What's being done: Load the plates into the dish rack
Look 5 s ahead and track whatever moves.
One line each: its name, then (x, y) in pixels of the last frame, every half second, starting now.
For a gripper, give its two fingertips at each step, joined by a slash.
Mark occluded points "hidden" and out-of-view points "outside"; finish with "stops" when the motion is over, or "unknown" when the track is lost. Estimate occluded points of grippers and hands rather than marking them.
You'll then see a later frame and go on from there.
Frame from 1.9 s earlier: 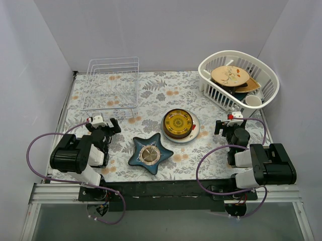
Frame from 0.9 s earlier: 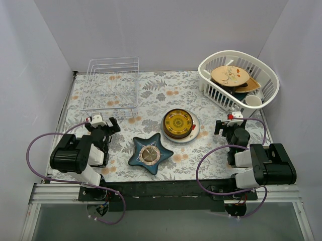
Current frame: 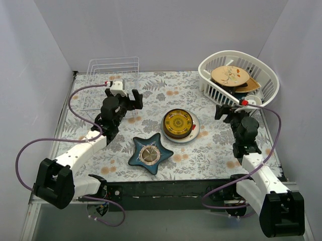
robot's left gripper: (124, 94)/(142, 94) (127, 105)/(143, 103) (139, 114)/(155, 113) (150, 124)/(166, 124) (151, 124)/(167, 124) (155, 122)/(170, 123) (156, 126)/(170, 127) (159, 123)/(173, 124) (163, 123)/(167, 124) (163, 122)/(165, 122) (165, 121)/(167, 121)
robot's right gripper: (218, 105)/(235, 105) (206, 108)/(223, 107) (211, 118)/(229, 119) (201, 119)/(217, 119) (190, 117)/(203, 116) (189, 120)/(198, 119) (189, 123)/(198, 123) (188, 123)/(196, 123) (188, 123)/(196, 123) (187, 123)/(196, 123) (188, 115)/(201, 113)

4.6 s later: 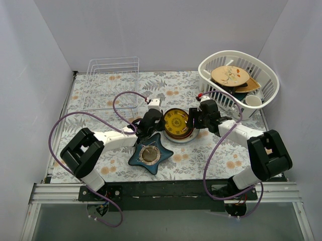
yellow patterned plate: (177, 122) (175, 118) (174, 115) (172, 116) (164, 107) (147, 96) (134, 90) (136, 91) (148, 101) (155, 105) (165, 110)
robot's left gripper: (163, 122)/(165, 122) (165, 120)/(167, 121) (166, 115)/(167, 115) (157, 112)/(158, 112) (151, 109)/(153, 109) (132, 91)/(133, 91) (117, 87)/(118, 87) (114, 87)/(116, 86) (133, 101)/(134, 101) (139, 102)/(140, 102) (150, 107)/(151, 107)
robot's right gripper: (187, 124)/(197, 123) (188, 113)/(202, 111) (190, 121)/(203, 119) (190, 116)/(203, 114) (189, 115)/(201, 113) (188, 116)/(199, 114) (185, 118)/(196, 116) (184, 118)/(194, 115) (179, 112)/(183, 111) stops

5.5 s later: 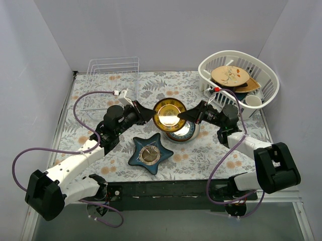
yellow patterned plate: (170, 115) (171, 115) (171, 117) (184, 113) (183, 110) (181, 108) (181, 107) (183, 107) (185, 105) (187, 104) (180, 100)
robot's left gripper: (154, 111)/(156, 111) (155, 110)/(157, 110) (150, 110)/(160, 109) (159, 93)/(169, 89) (168, 100)/(178, 93) (170, 97)/(180, 89) (173, 98)/(181, 91) (177, 102)/(183, 96) (180, 99)/(181, 98) (182, 99)/(183, 97) (177, 96)/(178, 94)
robot's right gripper: (179, 113)/(179, 113) (179, 114)/(179, 114) (180, 115)/(180, 115) (193, 110)/(193, 110) (195, 108)/(195, 108) (187, 105)/(187, 105) (190, 109)/(190, 109) (185, 110)/(185, 110) (186, 110)/(187, 109) (183, 112)/(196, 108) (182, 119)/(196, 112)

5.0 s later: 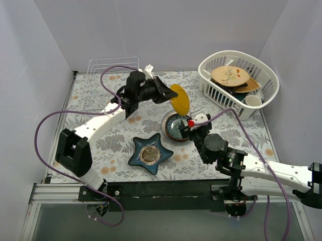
yellow patterned plate: (180, 100) (137, 81) (104, 77) (88, 76) (87, 79) (86, 84) (86, 89) stops
robot's left gripper: (177, 95)/(178, 94) (135, 77)/(136, 76) (93, 67)/(94, 66) (89, 74)/(90, 73) (79, 80)/(80, 79) (82, 87)/(84, 87) (85, 90)/(86, 89) stops
robot's right gripper: (181, 119)/(196, 113) (178, 126)/(192, 120) (172, 132)/(184, 124) (171, 131)/(183, 123) (165, 126)/(177, 118) stops

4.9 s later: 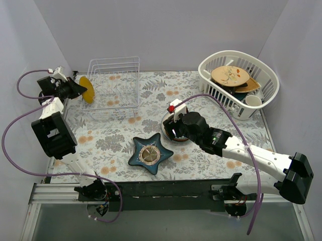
yellow patterned plate: (87, 90) (89, 93) (89, 95) (87, 95) (86, 95) (86, 95) (86, 95) (90, 95) stops
robot's left gripper: (86, 90)/(87, 89) (87, 97)/(89, 96) (84, 97)/(88, 94) (75, 99)/(82, 94) (79, 89)/(87, 85) (115, 91)/(123, 89) (121, 97)/(130, 97) (127, 102)/(136, 102) (131, 97)/(140, 97) (130, 84)/(142, 84) (154, 105)/(165, 105)
robot's right gripper: (165, 127)/(176, 118) (164, 126)/(175, 117) (164, 126)/(174, 117) (163, 127)/(174, 118) (164, 126)/(175, 117) (168, 126)/(179, 118) (168, 126)/(179, 118) (169, 127)/(181, 118) (170, 128)/(182, 120) (175, 126)/(187, 118) (186, 124)/(199, 120)

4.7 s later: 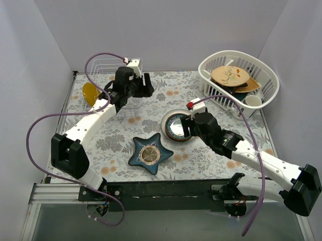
blue-green patterned plate: (180, 127) (180, 127) (180, 127) (180, 127) (180, 127) (180, 126) (183, 124) (184, 123) (184, 121) (185, 115) (184, 113)
robot's left gripper: (142, 90)/(154, 90) (154, 110)/(165, 111) (157, 116)/(168, 116) (158, 118)/(168, 119) (157, 118)/(168, 119) (157, 119)/(167, 120) (160, 117)/(170, 118) (162, 120)/(171, 121) (166, 119)/(175, 121) (167, 119)/(175, 120) (169, 117)/(177, 118)
robot's right gripper: (183, 125)/(196, 119) (186, 125)/(199, 121) (189, 131)/(199, 129) (190, 130)/(198, 129) (193, 127)/(195, 127) (193, 125)/(194, 125) (194, 118)/(195, 118) (196, 115)/(196, 115) (196, 114)/(196, 114) (198, 109)/(198, 109) (197, 105)/(198, 105)

